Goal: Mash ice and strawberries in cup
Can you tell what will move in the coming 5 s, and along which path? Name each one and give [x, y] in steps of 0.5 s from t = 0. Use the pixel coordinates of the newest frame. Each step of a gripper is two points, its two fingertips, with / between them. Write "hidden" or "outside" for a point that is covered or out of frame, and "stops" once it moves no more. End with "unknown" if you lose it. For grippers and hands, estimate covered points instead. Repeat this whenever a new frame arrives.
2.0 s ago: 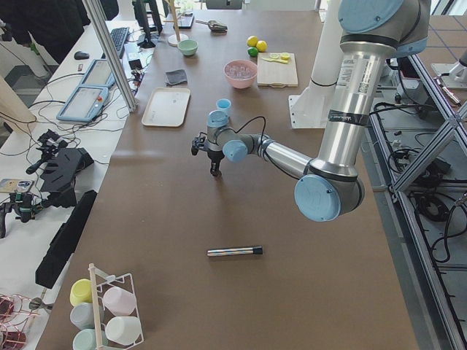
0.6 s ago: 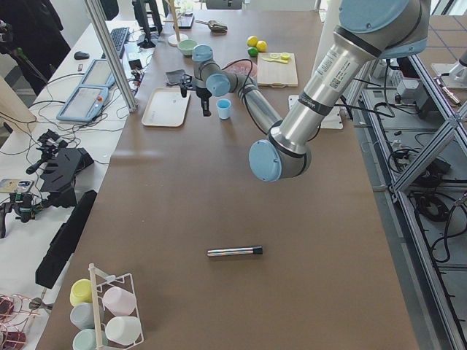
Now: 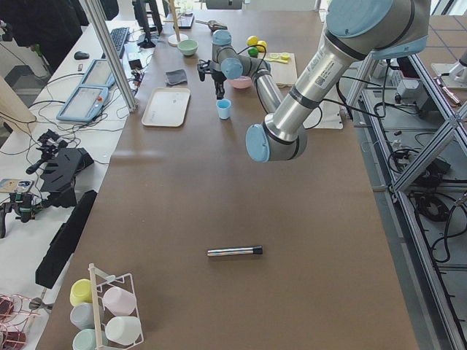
robot's left gripper: [219, 100]/[218, 97] [223, 104]/[222, 100] [221, 109]/[219, 98] [210, 143]/[210, 129] [197, 190]/[198, 173] [200, 238]/[202, 217] [215, 263]/[215, 241] [220, 268]/[219, 245] [225, 261]/[224, 239] [229, 261]/[228, 244] [230, 255]/[230, 242]

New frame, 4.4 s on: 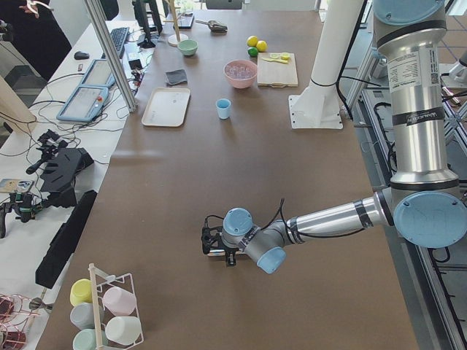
steel muddler with black tip: [235, 252] [232, 245] [230, 239] [219, 214] [196, 163] [179, 116] [193, 92] [201, 83] [207, 82] [211, 81] [211, 84]
robot's left gripper: [228, 261]/[227, 244] [230, 257]/[230, 242] [228, 248]/[229, 241] [213, 223]/[214, 217] [181, 169]/[183, 163] [174, 116]/[176, 110] [189, 90]/[191, 85] [203, 80]/[206, 76] [210, 73]/[214, 69] [208, 81]/[212, 77] [205, 81]/[209, 77]

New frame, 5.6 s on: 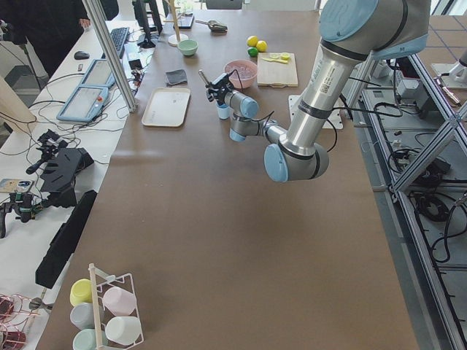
steel muddler with black tip: [212, 90] [212, 90] [213, 90] [208, 88] [202, 85] [196, 110] [207, 162] [217, 202] [223, 219] [229, 237] [232, 244]
robot's left gripper: [207, 87]/[211, 84] [209, 81]/[212, 78] [207, 83]/[211, 80] [210, 88]/[214, 85] [197, 84]/[201, 81] [188, 109]/[191, 104] [193, 155]/[194, 149] [219, 219]/[220, 213] [230, 247]/[230, 240] [224, 250]/[226, 235] [215, 251]/[217, 228]

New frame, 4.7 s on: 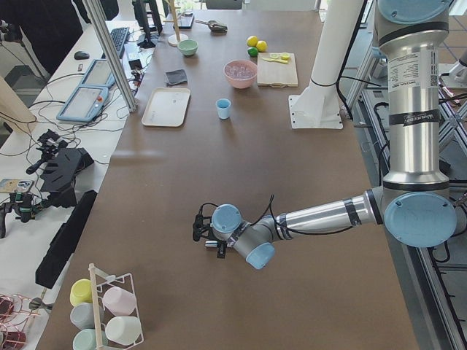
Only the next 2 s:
robot's left gripper: [221, 250]/[224, 230] [208, 251]/[210, 227] [197, 244]/[198, 218] [194, 236]/[195, 209] [202, 238]/[204, 210]

